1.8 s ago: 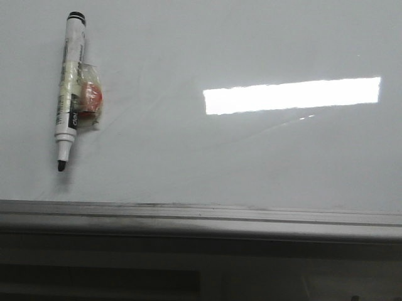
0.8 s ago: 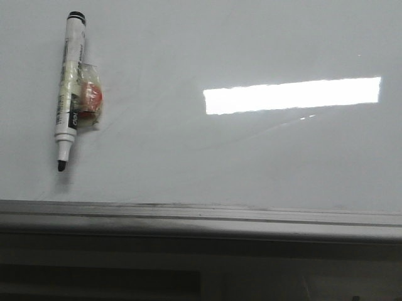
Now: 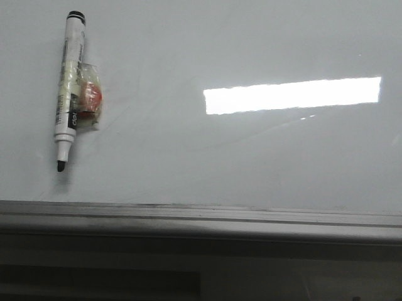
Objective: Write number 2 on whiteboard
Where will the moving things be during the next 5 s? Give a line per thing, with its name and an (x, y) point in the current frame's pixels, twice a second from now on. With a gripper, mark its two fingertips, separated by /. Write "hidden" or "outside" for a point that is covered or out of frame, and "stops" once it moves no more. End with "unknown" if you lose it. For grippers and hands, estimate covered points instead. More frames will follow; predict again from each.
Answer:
whiteboard marker with taped red magnet: (73, 92) (73, 92) (73, 92) (73, 92) (85, 86) (98, 74) (109, 65) (120, 65) (131, 51) (169, 3) (186, 10)
left gripper: outside outside (82, 103)/(35, 120) (93, 118)/(35, 99) (98, 134)/(54, 109) (90, 139)/(65, 117) (81, 145)/(65, 108) (83, 153)/(69, 113) (68, 144)/(56, 106) (2, 114)/(0, 82) outside
right gripper: outside outside outside outside outside outside (353, 46)/(349, 16) outside (136, 42)/(137, 26) outside (197, 0)/(192, 0)

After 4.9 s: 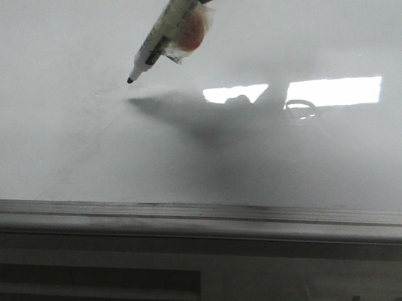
whiteboard marker with taped red magnet: (178, 13) (218, 0) (213, 50) (266, 56) (227, 48) (119, 43) (94, 35) (76, 50) (38, 78) (39, 80) (40, 82)
left gripper: outside outside outside outside (25, 43)/(0, 0) (73, 89)/(34, 35) (108, 112)/(65, 63) (94, 113)/(53, 58) (67, 123)/(26, 44) outside outside
right gripper: (197, 0)/(192, 0) outside (195, 69)/(195, 54) (288, 35)/(285, 22) (252, 20)/(247, 6) (143, 13)/(137, 4) (119, 2)/(113, 0) outside outside outside outside

